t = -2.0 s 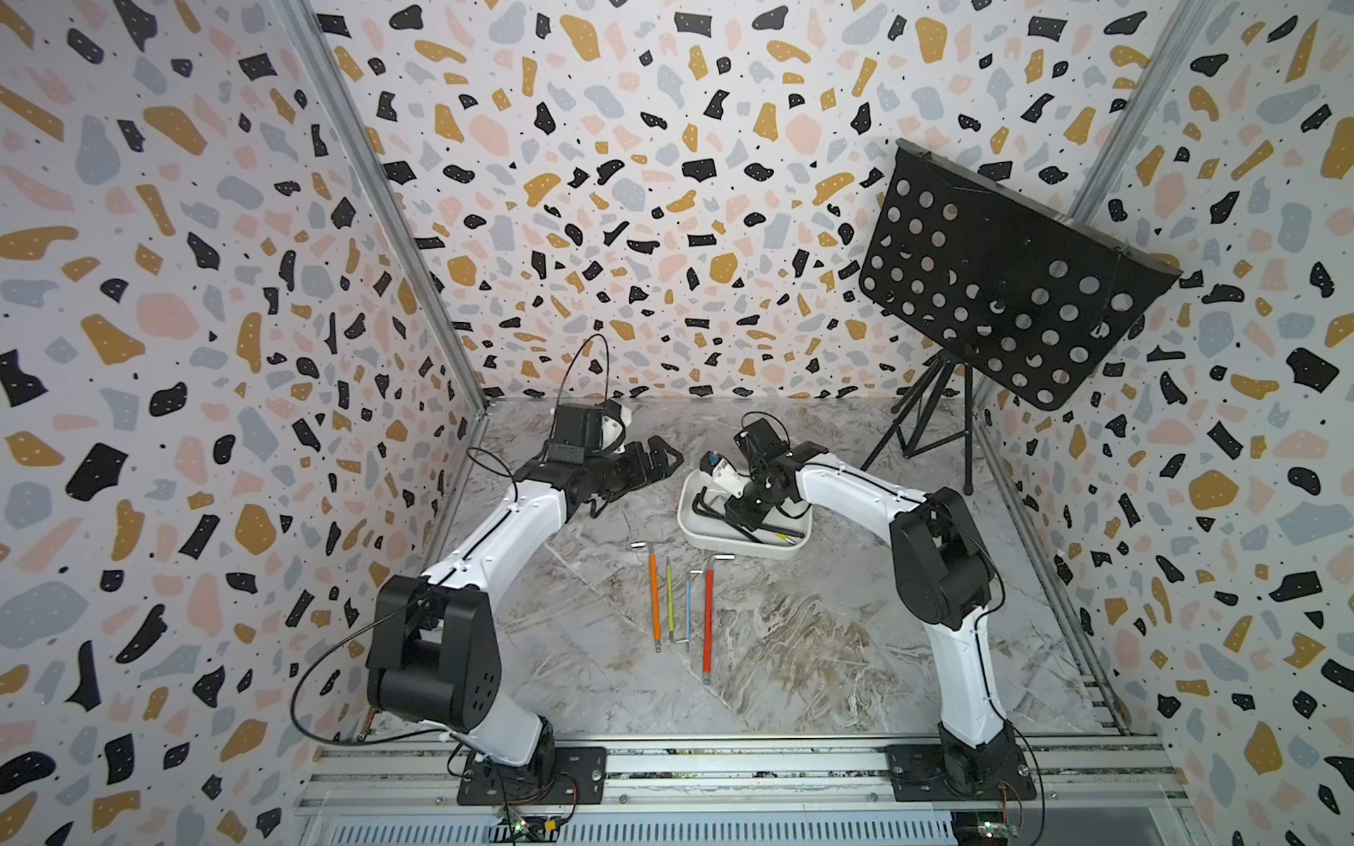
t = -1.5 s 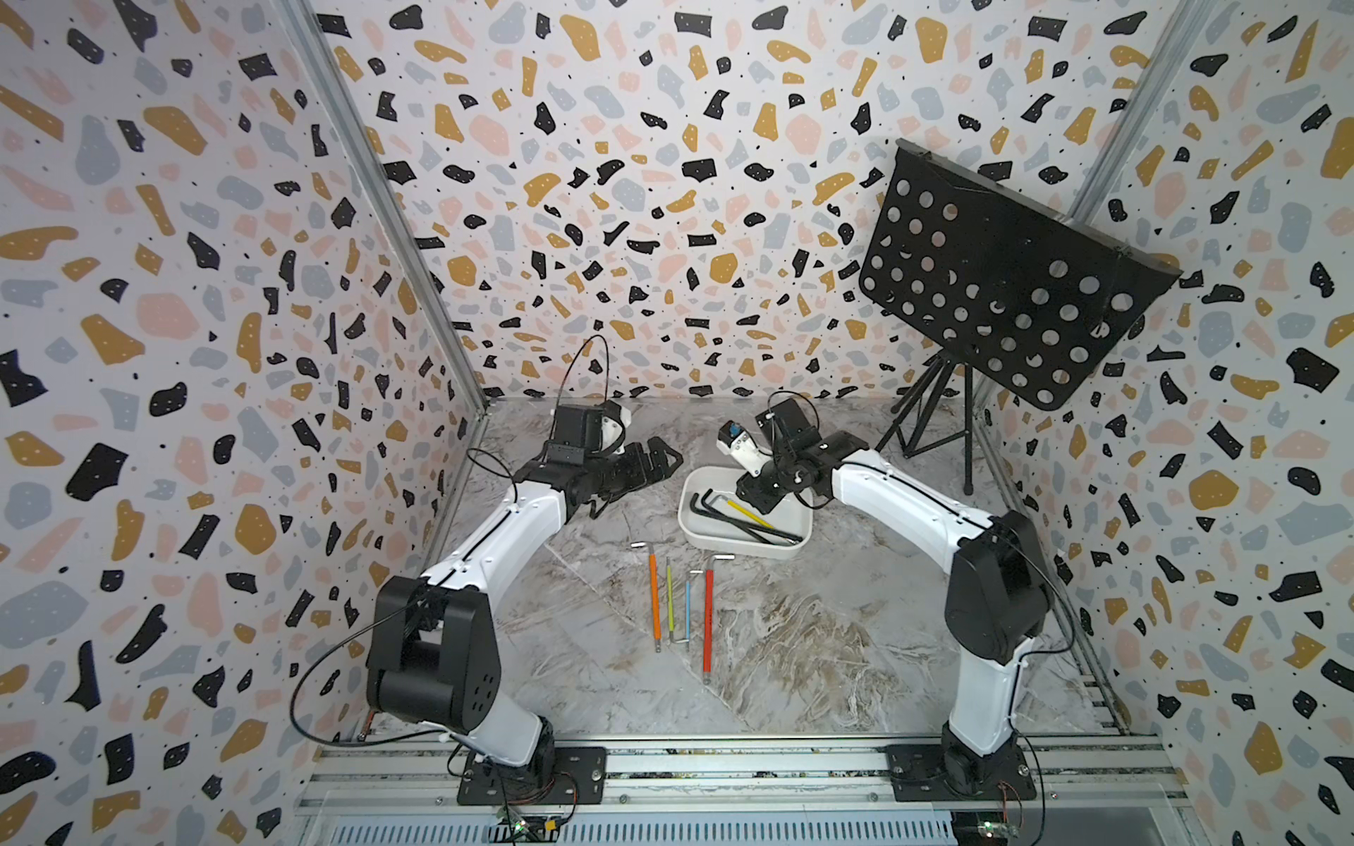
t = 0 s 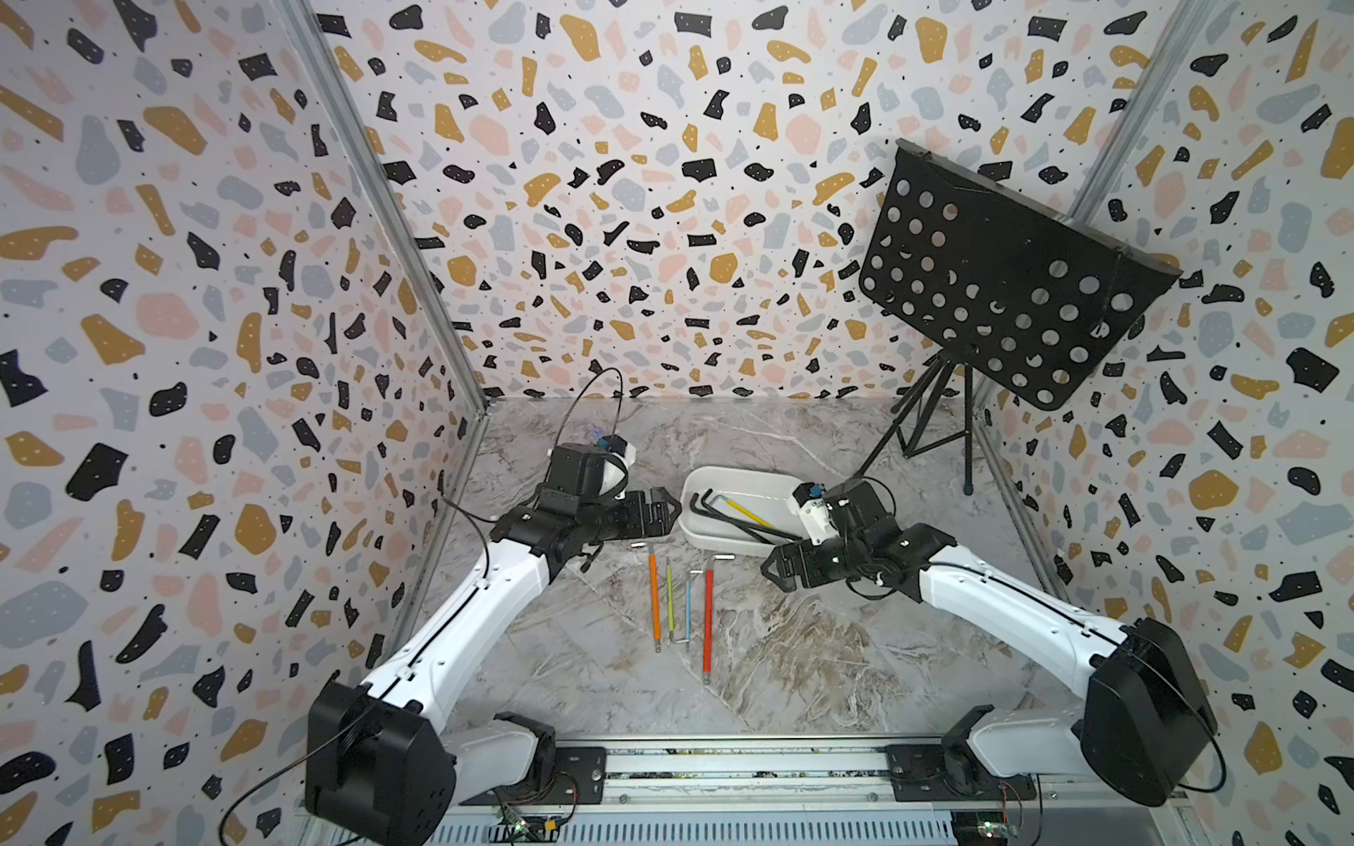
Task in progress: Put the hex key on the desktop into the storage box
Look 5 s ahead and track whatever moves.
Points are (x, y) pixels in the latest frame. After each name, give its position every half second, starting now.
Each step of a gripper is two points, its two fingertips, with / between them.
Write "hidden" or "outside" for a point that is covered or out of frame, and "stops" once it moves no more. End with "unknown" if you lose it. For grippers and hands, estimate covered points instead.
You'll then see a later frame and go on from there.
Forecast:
red hex key: (709, 618) (709, 618) (709, 618) (709, 618) (709, 618) (711, 618) (726, 621) (752, 631) (763, 625) (771, 610) (771, 575)
left gripper: (681, 503)/(671, 527) (673, 501)/(664, 527) (673, 508)/(664, 530) (673, 512)/(664, 533) (673, 512)/(664, 533) (673, 512)/(664, 533) (673, 512)/(664, 533) (673, 512)/(664, 533) (678, 512)/(668, 533) (690, 508)/(678, 532) (705, 484)/(693, 508)
right gripper: (762, 567)/(783, 588) (736, 569)/(755, 590) (716, 587)/(734, 603) (700, 601)/(718, 612) (695, 611)/(715, 616) (702, 620)/(715, 620) (715, 623)/(730, 620) (739, 635)/(756, 629) (754, 629)/(769, 623) (762, 610)/(777, 605) (764, 573)/(778, 569)

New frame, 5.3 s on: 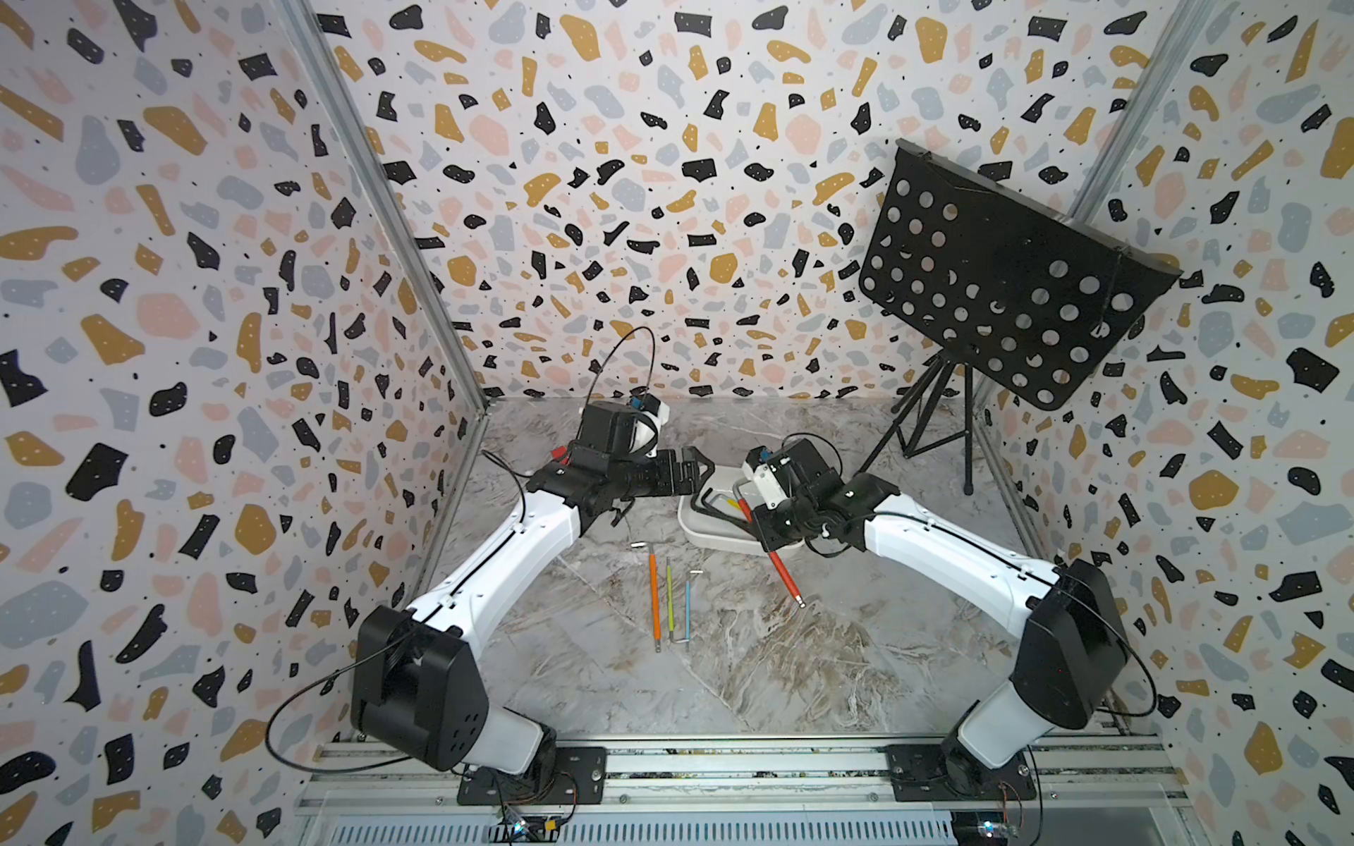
red hex key: (768, 548) (765, 517) (749, 506) (746, 510) (739, 513) (739, 517) (744, 527) stops
left gripper: (713, 463)/(702, 484) (682, 453)/(674, 470) (698, 457)/(688, 469) (698, 455)/(688, 467) (698, 455)/(688, 467) (697, 454)/(687, 467) (694, 453)/(685, 467) (693, 451)/(684, 467) (693, 458)/(682, 476) (688, 494)/(676, 514) (665, 511)/(653, 529)
right gripper: (762, 546)/(774, 541) (754, 513)/(767, 509) (736, 497)/(749, 493) (732, 504)/(744, 502) (728, 507)/(741, 509) (728, 508)/(742, 513) (729, 506)/(746, 518) (737, 501)/(757, 518) (765, 518)/(786, 540) (781, 557)/(802, 580) (744, 582)/(762, 601)

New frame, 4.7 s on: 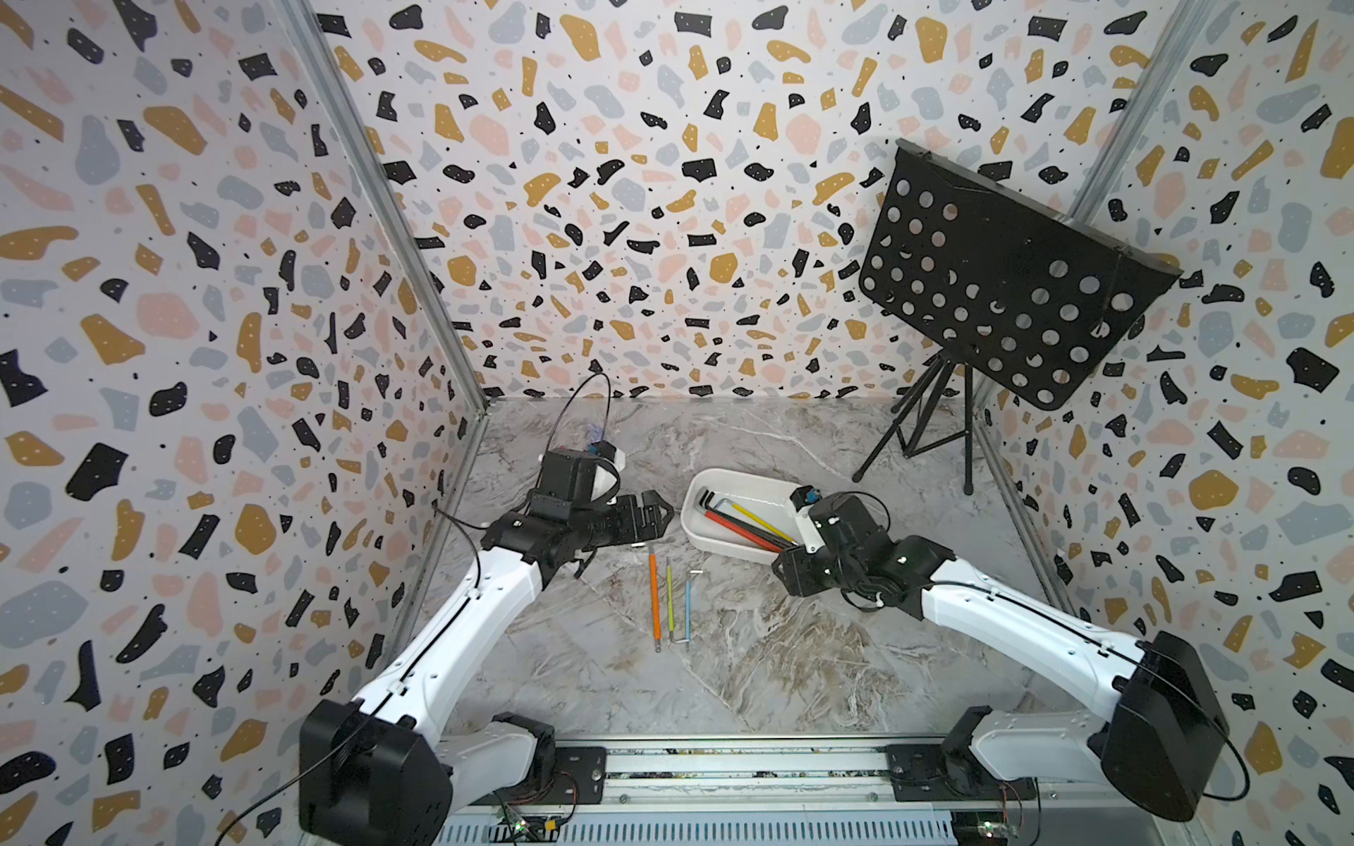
light blue hex key: (688, 603) (688, 603) (688, 603) (688, 603) (688, 603) (688, 603) hidden hidden hidden (770, 582) (772, 547)
left gripper: (675, 508)/(664, 529) (658, 514)/(645, 529) (641, 516)/(630, 531) (637, 515)/(626, 530) (635, 514)/(624, 529) (635, 514)/(624, 529) (636, 514)/(626, 529) (638, 507)/(628, 523) (647, 499)/(634, 520) (655, 499)/(640, 527) (664, 467)/(652, 497)
right gripper: (774, 571)/(795, 594) (724, 590)/(741, 605) (683, 601)/(702, 607) (679, 615)/(700, 616) (678, 625)/(697, 623) (681, 628)/(694, 626) (684, 630)/(697, 628) (712, 640)/(725, 637) (738, 635)/(751, 631) (764, 609)/(777, 605) (772, 569)/(785, 565)

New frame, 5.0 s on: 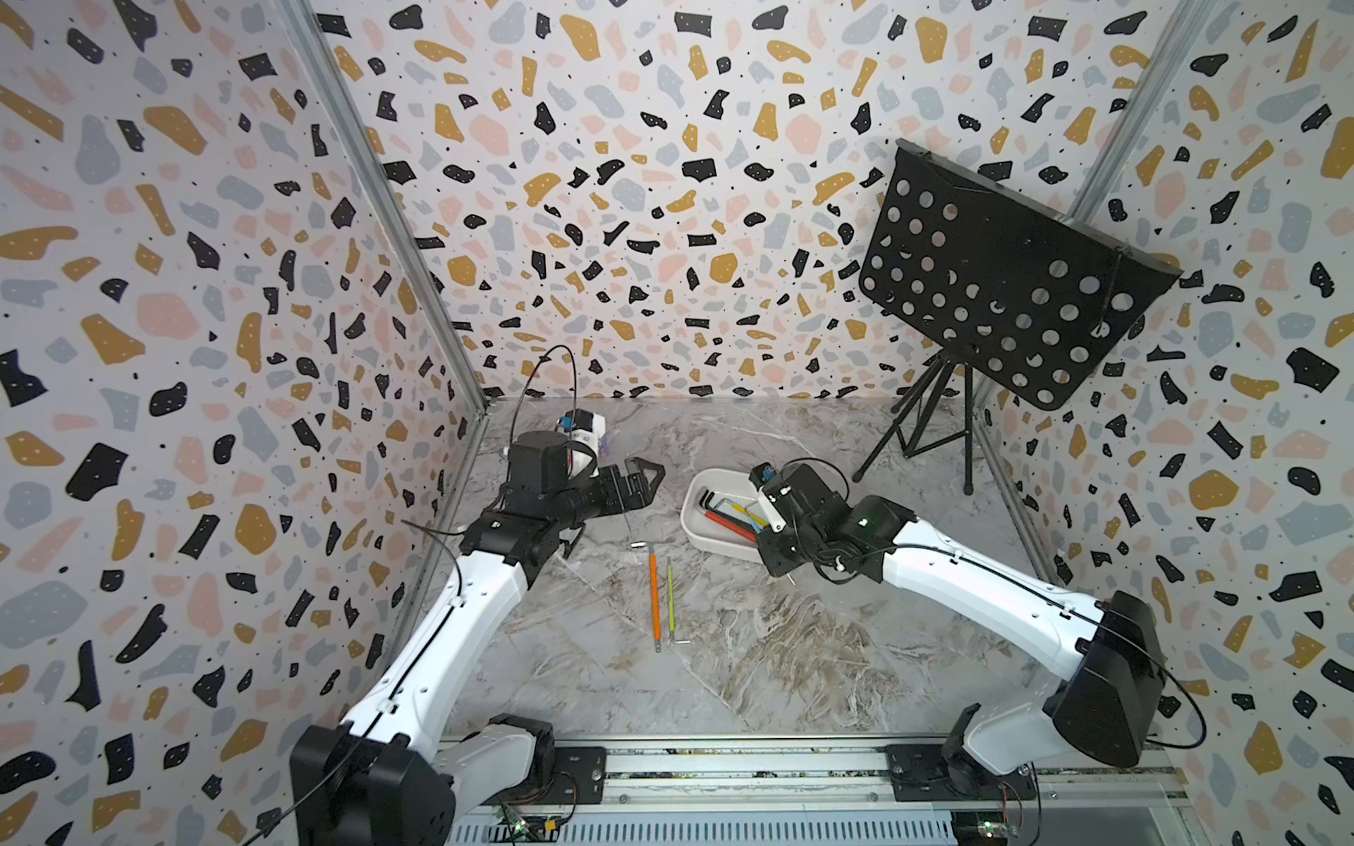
light blue hex key: (772, 548) (774, 534) (772, 526) (766, 526) (760, 525) (756, 525) (752, 523) (749, 522) hidden hidden (749, 522)
left gripper: (664, 467)/(652, 497) (667, 465)/(654, 494) (668, 463)/(655, 493) (665, 465)/(654, 494) (663, 467)/(654, 495) (664, 469)/(654, 495) (661, 479)/(650, 503) (647, 496)/(637, 517) (623, 511)/(614, 529) (610, 510)/(601, 527) (606, 508)/(598, 525)
right gripper: (772, 571)/(785, 567) (769, 548)/(782, 543) (766, 534)/(779, 530) (761, 533)/(773, 530) (754, 531)/(769, 532) (751, 526)/(768, 535) (761, 538)/(780, 553) (755, 561)/(776, 581) (722, 587)/(740, 604) (687, 596)/(704, 607) (665, 606)/(684, 611)

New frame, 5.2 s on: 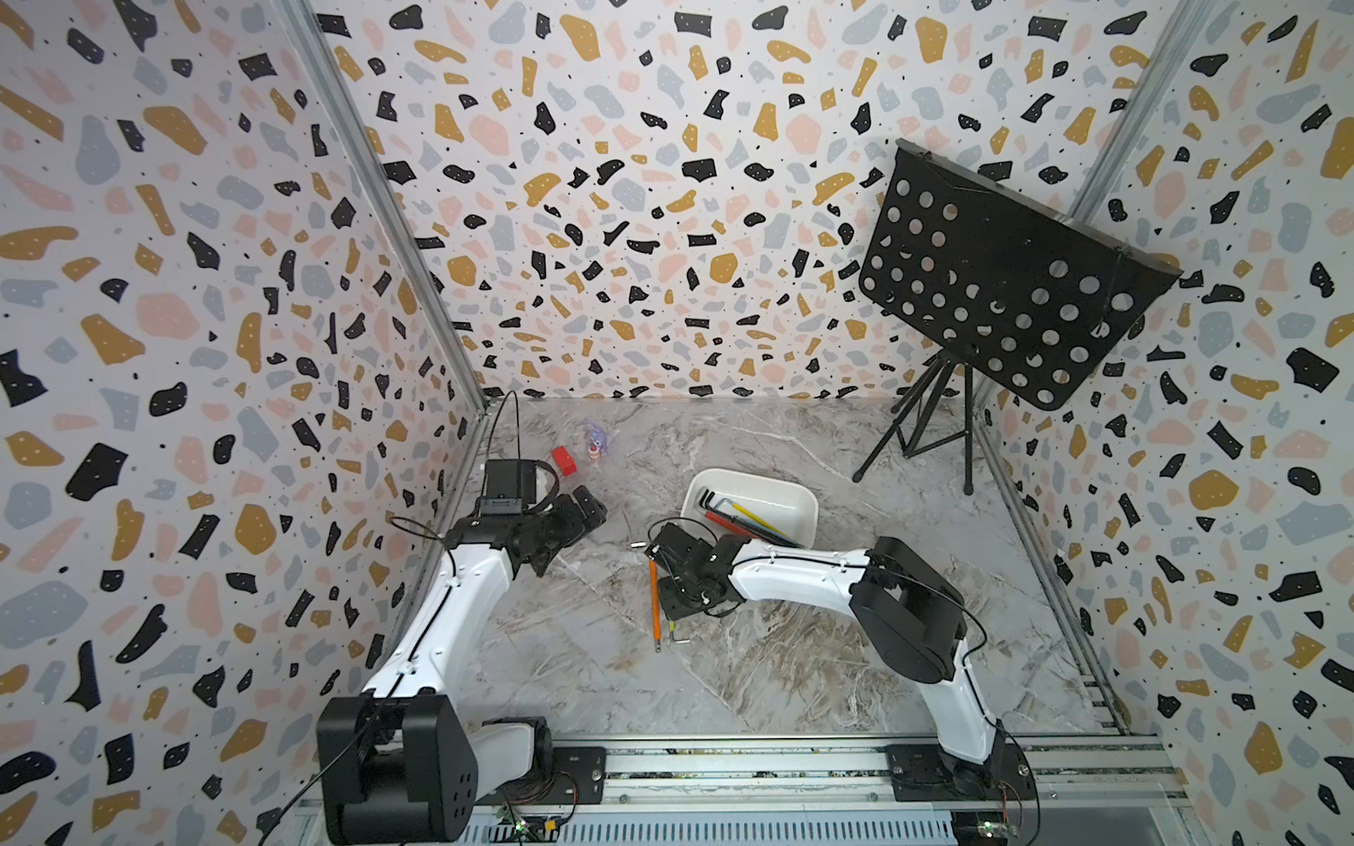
lime green hex key: (671, 599) (671, 599) (676, 599) (683, 599) (700, 605) (719, 596) (743, 573) (762, 535) (751, 510) (755, 508) (751, 522)
left gripper: (605, 508)/(597, 525) (605, 508)/(595, 525) (603, 506)/(593, 523) (605, 508)/(595, 522) (609, 505)/(599, 520) (618, 499)/(605, 516) (656, 508)/(641, 525) (673, 493)/(656, 512) (688, 465)/(673, 482) stops
right gripper: (664, 613)/(683, 615) (664, 610)/(682, 610) (671, 607)/(685, 606) (675, 609)/(688, 605) (690, 618)/(702, 613) (711, 607)/(724, 603) (734, 582)/(747, 577) (755, 539)/(768, 535) (747, 518)/(759, 514) (747, 512)/(759, 510) (743, 525)/(755, 522)

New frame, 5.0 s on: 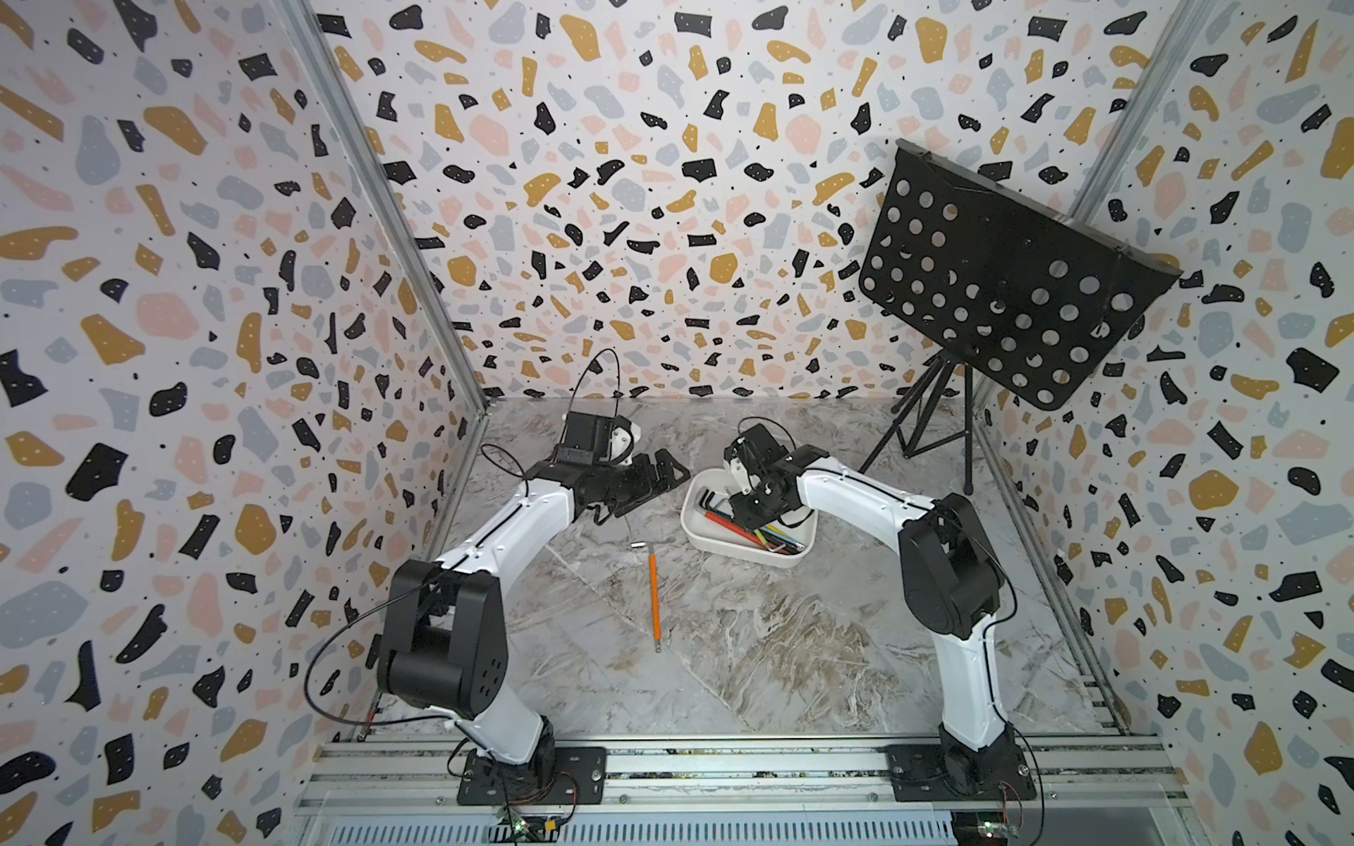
orange hex key: (654, 594) (654, 594) (654, 594) (654, 594) (654, 594) (654, 594) (654, 594) (655, 594) (668, 589) (681, 590) (695, 593)
left gripper: (690, 472)/(677, 486) (688, 474)/(675, 489) (673, 477)/(663, 494) (634, 469)/(627, 494) (605, 484)/(605, 515) (594, 493)/(596, 518) stops
right gripper: (743, 525)/(755, 522) (743, 527)/(755, 525) (741, 517)/(759, 529) (746, 514)/(766, 530) (706, 551)/(725, 567) (662, 578)/(682, 588) (647, 599)/(666, 601) (649, 603)/(663, 601) (663, 603)/(676, 599) (678, 606)/(691, 601) (692, 610)/(705, 604)

